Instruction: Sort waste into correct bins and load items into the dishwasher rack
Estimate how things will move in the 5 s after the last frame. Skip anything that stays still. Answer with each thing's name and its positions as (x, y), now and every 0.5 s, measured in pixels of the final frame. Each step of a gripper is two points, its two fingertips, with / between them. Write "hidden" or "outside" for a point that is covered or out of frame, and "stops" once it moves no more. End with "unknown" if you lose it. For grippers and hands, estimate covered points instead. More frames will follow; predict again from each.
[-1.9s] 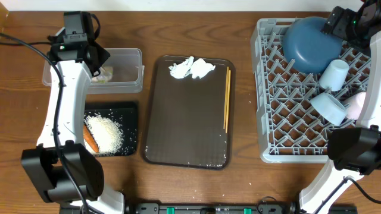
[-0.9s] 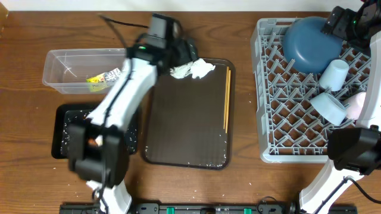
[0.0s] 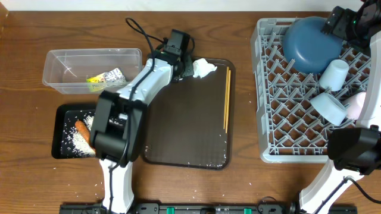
crumpled white napkin: (202, 69) (202, 69) (202, 69) (202, 69) (203, 69) (204, 68) hidden hidden hidden (85, 80) (85, 80)
yellow and silver wrapper: (106, 77) (106, 77) (93, 78) (88, 78) (88, 78) (88, 78) (88, 78) (88, 78) hidden (88, 78) (88, 78)
robot's left gripper: (182, 67)/(183, 67) (143, 39)/(144, 39) (115, 62)/(137, 48) (176, 58)/(202, 53) (184, 70)/(204, 67) (190, 66)/(190, 66) (113, 41)/(114, 41) (79, 72)/(100, 54) (90, 81)/(114, 62) (109, 120)/(131, 103) (81, 137)/(97, 109)

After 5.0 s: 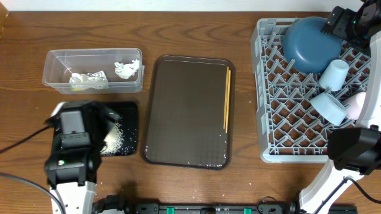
robot's left gripper: (84, 135)/(102, 108) (67, 149)/(76, 117) stops
robot's right gripper: (327, 28)/(359, 44) (327, 28)/(358, 44) (274, 36)/(299, 49) (203, 76)/(234, 74) (202, 87)/(230, 88) (201, 88)/(227, 89) (203, 92)/(229, 93) (204, 94)/(230, 95) (198, 90)/(223, 90) (199, 94)/(224, 93) (198, 86)/(225, 86)

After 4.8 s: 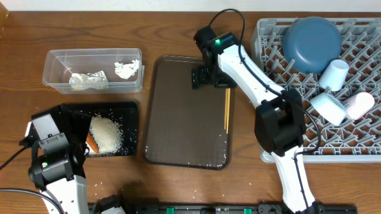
wooden chopstick: (226, 98) (226, 98) (226, 98) (221, 98) (215, 98) (235, 79) (270, 60) (271, 76) stops
robot's right gripper: (198, 88)/(225, 87) (200, 88)/(227, 88) (201, 92)/(227, 92) (201, 93)/(227, 94) (213, 93)/(213, 93) (230, 62)/(230, 62) (276, 56)/(276, 56) (271, 61)/(283, 62) (232, 69)/(252, 70) (208, 89)/(232, 89) (210, 88)/(231, 88)

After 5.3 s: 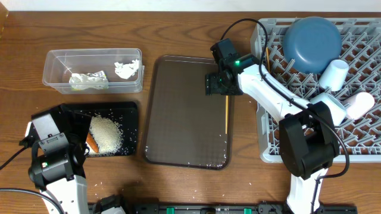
wooden chopstick: (227, 102) (227, 102) (227, 102) (223, 98) (215, 88) (279, 53) (275, 63) (271, 72) (268, 79) stops
robot's right gripper: (208, 89)/(228, 90) (208, 92)/(226, 93) (211, 91)/(229, 92) (216, 92)/(220, 92) (215, 76)/(215, 76) (279, 44)/(279, 44) (263, 62)/(275, 63) (274, 68)/(288, 70) (260, 100)/(277, 98) (244, 127)/(274, 120) (242, 126)/(272, 119)

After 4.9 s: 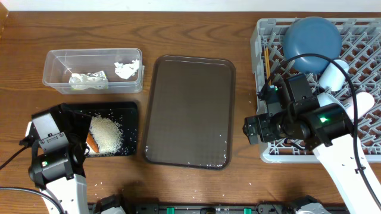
robot's left gripper: (68, 149)/(78, 117) (68, 149)/(78, 117) (68, 149)/(78, 117) (68, 149)/(78, 117) (68, 149)/(78, 117) (68, 149)/(78, 117) (68, 149)/(78, 117) (71, 154)/(81, 123) (91, 124)/(121, 111) (108, 128)/(137, 124) (108, 125)/(138, 123)
robot's right gripper: (244, 130)/(274, 123) (229, 120)/(254, 107) (234, 136)/(259, 115) (245, 138)/(272, 120) (267, 127)/(299, 117) (271, 126)/(304, 117) stops

